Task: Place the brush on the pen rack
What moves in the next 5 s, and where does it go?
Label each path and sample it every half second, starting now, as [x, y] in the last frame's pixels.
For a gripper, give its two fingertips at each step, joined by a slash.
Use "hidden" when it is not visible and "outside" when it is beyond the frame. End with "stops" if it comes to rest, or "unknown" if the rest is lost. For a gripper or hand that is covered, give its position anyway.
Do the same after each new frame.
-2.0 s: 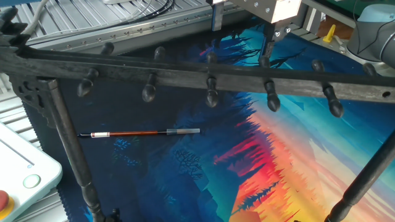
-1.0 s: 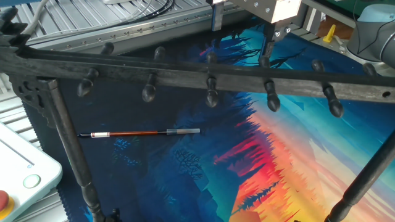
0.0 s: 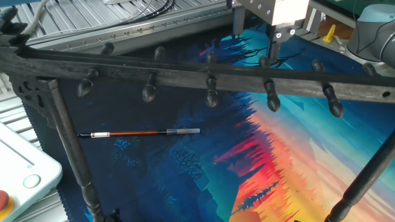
robot gripper: [238, 34]/[272, 64] [242, 36]/[270, 60] [245, 40]/[263, 55] [248, 44]/[256, 49] [249, 46]/[254, 49] [250, 45]/[255, 47] [238, 41]/[241, 45] [230, 41]/[232, 46] [224, 43]/[225, 49] [222, 41]/[223, 46] [225, 37]/[227, 42]

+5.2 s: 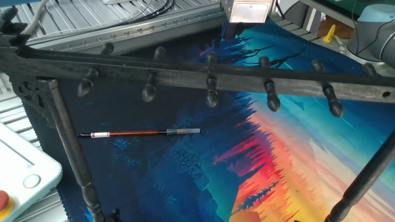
robot gripper: [226, 35]/[228, 40] [209, 32]/[209, 37] [202, 36]/[202, 41] [197, 42]/[198, 48] [179, 60]/[179, 67] [158, 74]/[156, 82] [141, 89]/[139, 97] [132, 105]/[130, 114] [132, 111]/[130, 120] [135, 112]/[134, 121] [134, 118]/[133, 127]

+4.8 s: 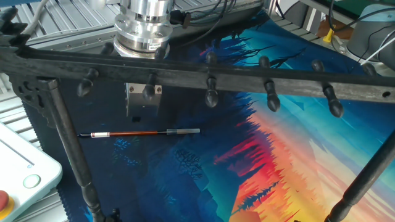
robot gripper: [137, 113]/[136, 121] [130, 125]/[128, 134] [132, 125]/[131, 133] [132, 125]/[132, 134] [131, 127]/[130, 136] [135, 129]/[135, 138] stops

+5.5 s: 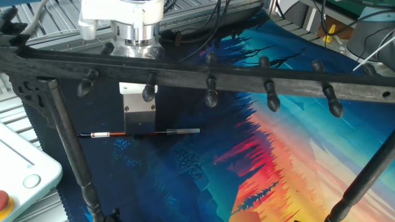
brown calligraphy brush with clear cap: [139, 133] [140, 131] [140, 130] [138, 128] [133, 127] [137, 127] [143, 127] [160, 118] [173, 106] [177, 69] [168, 57]
robot gripper: [137, 130]/[137, 138] [137, 130]/[137, 135] [137, 129]/[137, 133] [136, 127]/[136, 131] [131, 126]/[133, 130] [135, 127]/[139, 130] [146, 125]/[153, 126] [162, 117]/[171, 118] [169, 109]/[180, 109] [175, 76]/[183, 76] [167, 65]/[176, 64]

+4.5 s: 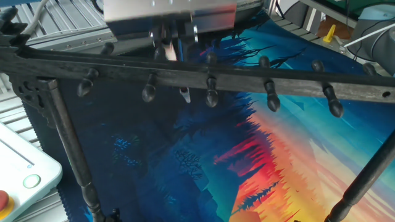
brown calligraphy brush with clear cap: [177, 69] [168, 57] [154, 60] [141, 72] [144, 78] [150, 76] [146, 83] [138, 89] stops
robot gripper: [175, 76]/[183, 76] [167, 65]/[176, 64] [153, 68]/[163, 68] [140, 84]/[150, 83] [143, 91]/[152, 90] [150, 91]/[160, 90] [145, 97]/[156, 96] [137, 103]/[147, 101] stops

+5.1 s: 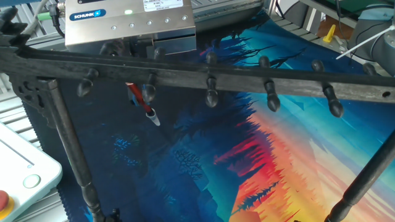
brown calligraphy brush with clear cap: [135, 89] [128, 93] [126, 93] [122, 96] [120, 100] [124, 99] [133, 95] [141, 95] [143, 98] [141, 101] [137, 103]
robot gripper: [134, 104]/[144, 102] [128, 107]/[139, 105] [126, 109]/[137, 107] [124, 111]/[136, 110] [124, 115]/[135, 112] [128, 113]/[140, 111] [138, 109]/[149, 106] [145, 107]/[156, 105] [149, 109]/[160, 106] [148, 110]/[159, 108] [144, 113]/[156, 111]

